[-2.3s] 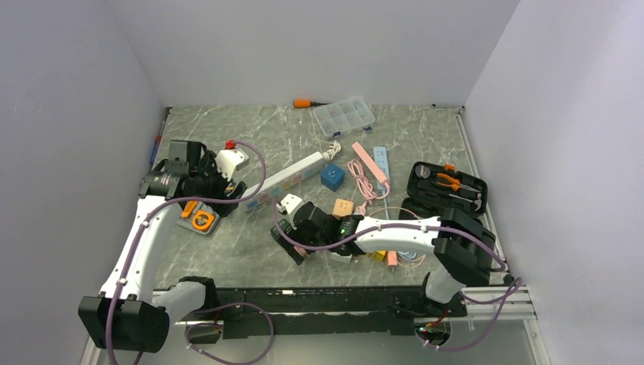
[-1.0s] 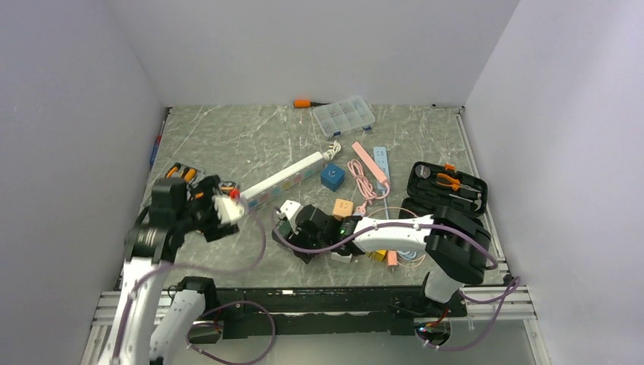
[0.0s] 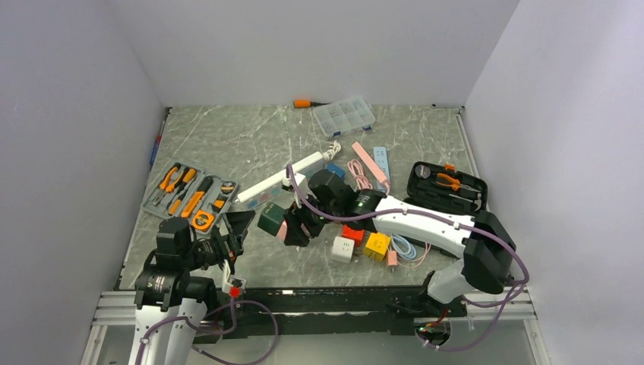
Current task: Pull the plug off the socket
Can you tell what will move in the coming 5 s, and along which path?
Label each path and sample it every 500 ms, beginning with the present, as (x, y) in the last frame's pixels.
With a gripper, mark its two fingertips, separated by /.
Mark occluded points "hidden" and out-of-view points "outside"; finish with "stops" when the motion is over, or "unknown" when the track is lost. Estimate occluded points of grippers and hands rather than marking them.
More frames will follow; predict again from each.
dark green cube plug adapter: (272, 219) (261, 223) (250, 218) (244, 215) (244, 214) (248, 213) (253, 215) (258, 219) (263, 222) (270, 238) hidden
pink cube socket: (288, 230) (275, 234) (266, 229) (260, 226) (260, 225) (264, 224) (267, 224) hidden hidden (314, 223) (314, 223)
robot's left gripper: (255, 212)/(248, 230) (258, 211)/(252, 228) (257, 210)/(252, 223) (256, 205)/(251, 221) (256, 205)/(252, 218) (260, 204)/(255, 218) (266, 204)/(260, 216) (248, 187)/(242, 201) (269, 209)/(261, 223) (282, 236)/(271, 249) (290, 251)/(277, 263)
robot's right gripper: (285, 242)/(295, 228) (273, 246)/(283, 230) (264, 240)/(275, 224) (259, 237)/(270, 221) (258, 236)/(269, 220) (262, 236)/(273, 221) (270, 237)/(281, 221) (307, 260)/(319, 244) (311, 245)/(325, 232) (308, 229)/(325, 218) (301, 215)/(325, 200)

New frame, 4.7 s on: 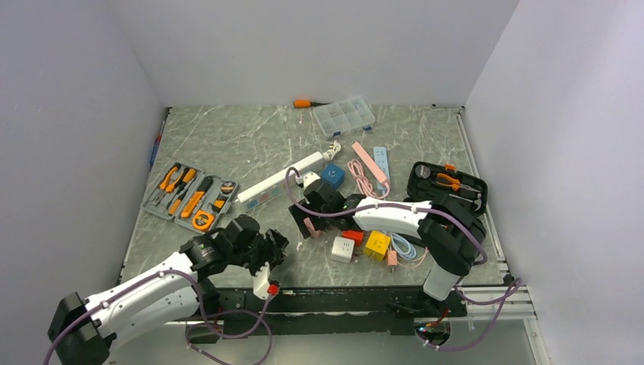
dark green cube plug adapter: (275, 244) hidden hidden hidden (294, 236) stops
robot's left gripper: (286, 241)/(274, 254) (298, 249)/(284, 262) (309, 231)/(295, 257) (303, 215)/(297, 246) (263, 177)/(275, 200) (216, 166)/(240, 176) (206, 181)/(231, 185) (200, 180)/(226, 183) (193, 175)/(221, 177) (207, 181)/(235, 186) (202, 174)/(230, 178)
robot's right gripper: (301, 228)/(324, 213) (305, 195)/(332, 182) (325, 193)/(354, 184) (346, 183)/(376, 179) (364, 176)/(393, 177) (401, 178)/(429, 189) (433, 176)/(458, 193) (432, 176)/(457, 191) (426, 172)/(452, 184) (420, 181)/(448, 191) (421, 174)/(449, 183)

